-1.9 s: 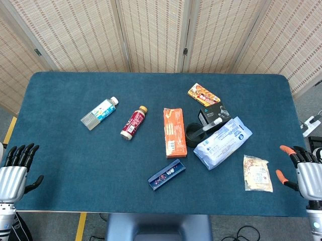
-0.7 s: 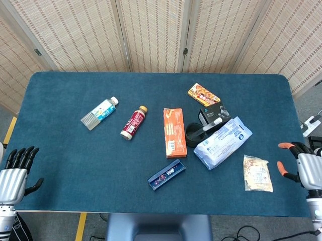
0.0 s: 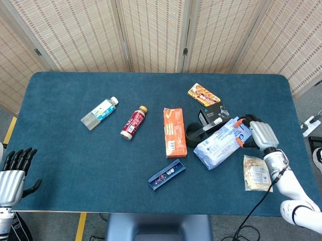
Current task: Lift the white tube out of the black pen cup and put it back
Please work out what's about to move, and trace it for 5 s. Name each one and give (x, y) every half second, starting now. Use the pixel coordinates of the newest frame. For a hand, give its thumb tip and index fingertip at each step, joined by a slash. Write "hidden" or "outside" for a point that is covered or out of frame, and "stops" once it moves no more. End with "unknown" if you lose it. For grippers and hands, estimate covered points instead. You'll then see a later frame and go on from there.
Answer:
translucent tube with white cap: (206, 128) (206, 128) (202, 128) (198, 129) (200, 130) (201, 130) (202, 130) (203, 129) (201, 126) (201, 124) (211, 124)
right robot hand: (237, 139)/(235, 126) (223, 134)/(222, 120) (209, 130)/(207, 118) (203, 130)/(201, 119) (206, 130)/(204, 122) (207, 130)/(206, 124) (208, 131)/(206, 124) (208, 130)/(207, 124) (207, 127)/(206, 121) (211, 125)/(209, 117) (218, 126)/(216, 118)

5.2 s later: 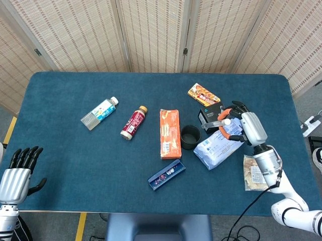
translucent tube with white cap: (216, 124) (213, 127) (224, 125) (221, 126) (219, 126) (222, 124) (207, 127) (198, 128) (198, 131) (200, 130) (199, 126)
right robot hand: (220, 127)/(219, 119) (220, 129)/(218, 121) (227, 127)/(225, 120) (225, 129)/(223, 121) (225, 128)/(224, 120) (225, 127)/(224, 119) (213, 128)/(211, 120) (202, 128)/(200, 121) (200, 133)/(199, 120) (211, 137)/(212, 110) (242, 146)/(247, 114)

